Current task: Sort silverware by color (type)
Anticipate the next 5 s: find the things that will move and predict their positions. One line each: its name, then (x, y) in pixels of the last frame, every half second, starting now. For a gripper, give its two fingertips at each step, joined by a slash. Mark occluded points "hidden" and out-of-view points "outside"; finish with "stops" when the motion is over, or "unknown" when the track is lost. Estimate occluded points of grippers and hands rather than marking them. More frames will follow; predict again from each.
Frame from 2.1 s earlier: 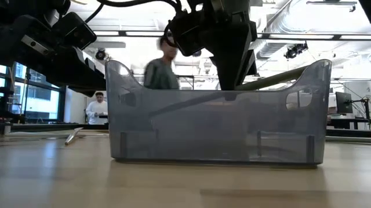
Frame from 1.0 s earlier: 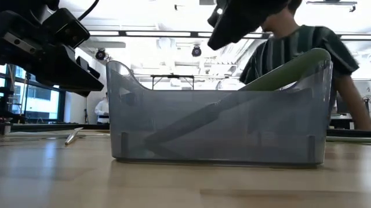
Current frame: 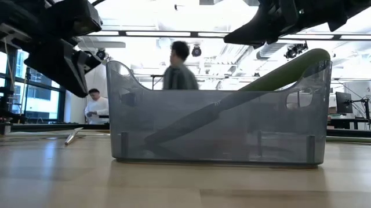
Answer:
slim copper-tinted metal utensil: (73, 136) (74, 136) (75, 136) (79, 135) (90, 132) (94, 106) (139, 49) (144, 44) (144, 45) (152, 44) (183, 64)
robot's left gripper: (85, 96)/(84, 96) (68, 116)/(56, 118) (85, 129)/(74, 132) (79, 138)/(69, 141) (88, 133)/(87, 134) (107, 102)/(107, 103) (134, 58)/(134, 58) (146, 46)/(146, 46) (147, 46)/(146, 46) (145, 64)/(145, 62) (136, 76)/(136, 74)
robot's right gripper: (224, 39)/(224, 39) (223, 42)/(223, 42) (223, 42)/(223, 42) (223, 42)/(223, 42) (223, 42)/(223, 42) (223, 43)/(223, 43) (196, 28)/(196, 31) (155, 12)/(160, 21) (152, 16)/(153, 16) (161, 11)/(161, 11) (187, 40)/(187, 40)

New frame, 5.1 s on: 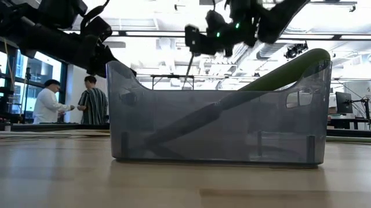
slim copper-tinted metal utensil: (189, 68) (188, 92) hidden hidden hidden hidden hidden hidden hidden hidden hidden
robot's left gripper: (136, 76)/(136, 74) (136, 75)/(136, 74) (136, 75)/(136, 74) (135, 77)/(135, 76) (135, 78)/(134, 76) (110, 96)/(107, 94) (51, 111)/(41, 107) (17, 126)/(3, 120) (12, 144)/outside (6, 144)/outside outside
robot's right gripper: (191, 50)/(191, 50) (190, 76)/(190, 76) (192, 85)/(195, 86) (195, 78)/(202, 79) (202, 68)/(202, 68) (222, 63)/(222, 63) stops

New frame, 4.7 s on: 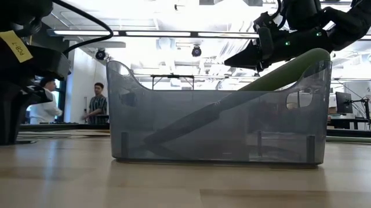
knife with pale mint handle: (2, 143) (2, 138) (5, 127) (18, 109) (44, 92) (100, 70) (114, 61) (114, 58) (142, 55) (188, 68) (197, 87)
robot's left gripper: (2, 145)/outside outside (5, 124)/(5, 124) (51, 93)/(50, 93) (86, 61)/(86, 61) (113, 22)/(113, 22) (117, 16)/(117, 16) (119, 14)/(119, 14) (100, 23)/(100, 23) (90, 30)/(90, 30) (90, 32)/(90, 32)
robot's right gripper: (224, 63)/(224, 63) (224, 63)/(224, 63) (224, 64)/(224, 64) (224, 65)/(224, 65) (209, 59)/(209, 59) (158, 51)/(161, 59) (113, 60)/(120, 68) (102, 60)/(103, 60) (132, 48)/(132, 48) (177, 66)/(177, 66) (191, 103)/(191, 103)

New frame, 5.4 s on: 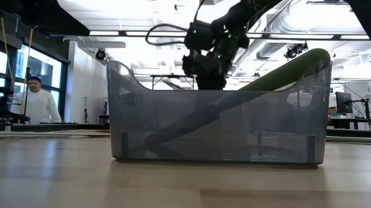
knife with pale mint handle: (204, 102) (202, 102) (188, 57) (179, 15) (175, 2) (166, 1) (167, 1) (169, 1) (170, 2) (171, 3) (120, 59)
robot's left gripper: (90, 32)/(90, 32) (90, 33)/(90, 33) (97, 57)/(97, 57) (132, 40)/(131, 31) (154, 32)/(153, 18) (166, 13)/outside (165, 17)/(163, 4) (163, 21)/(162, 8) (162, 20)/(161, 11) (161, 22)/(161, 14) (159, 18)/(158, 11)
robot's right gripper: (196, 112)/(196, 112) (193, 114)/(194, 114) (163, 49)/(163, 49) (183, 1)/(183, 1) outside outside outside outside outside outside (163, 18)/(167, 18)

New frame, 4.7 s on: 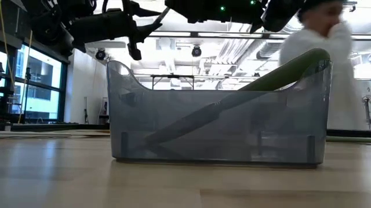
knife with pale mint handle: (172, 4) (84, 96) (48, 134) (47, 135) (46, 135) (48, 135) (58, 130) (82, 105) (101, 89) (106, 87) (106, 87)
robot's left gripper: (161, 23)/(160, 15) (159, 16)/(159, 13) (158, 19)/(158, 19) (123, 79)/(123, 79) (76, 117)/(77, 116) (71, 134)/(70, 136) (69, 136)/(68, 136) (77, 109)/(77, 108) (93, 90)/(94, 89) stops
robot's right gripper: (164, 3)/(165, 3) (164, 23)/(169, 22) (182, 38)/(184, 36) (201, 61)/(201, 61) (201, 62)/(202, 61) (201, 61)/(201, 61) (201, 61)/(201, 61) (202, 52)/(202, 51) (162, 71)/(164, 65) (144, 94)/(144, 85) (148, 93)/(148, 93)

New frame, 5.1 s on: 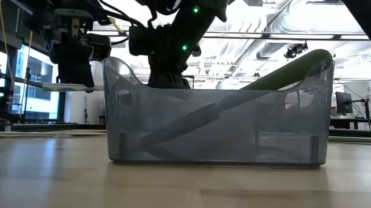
knife with pale mint handle: (106, 87) (121, 109) hidden hidden hidden hidden hidden hidden hidden hidden hidden
shiny silver utensil: (97, 133) (97, 133) (97, 133) (97, 133) (97, 133) (97, 133) (98, 133) (102, 132) (104, 119) (134, 64) (138, 40)
robot's left gripper: (92, 90)/(92, 88) (108, 72)/(108, 62) (109, 48)/(107, 39) (110, 67)/(110, 59) (130, 103)/(134, 100) (144, 125)/(152, 123) (141, 133)/(148, 133) (139, 135)/(140, 135) (134, 120)/(134, 120) (153, 55)/(153, 54) (152, 3)/(152, 1)
robot's right gripper: (148, 93)/(148, 93) (157, 95)/(157, 95) (189, 67)/(189, 67) (188, 72)/(188, 72) (206, 65)/(206, 65) (218, 44)/(218, 44) (218, 44)/(218, 44) (218, 44)/(218, 44) (219, 46)/(219, 46) (205, 36)/(206, 36) (153, 19)/(158, 28)

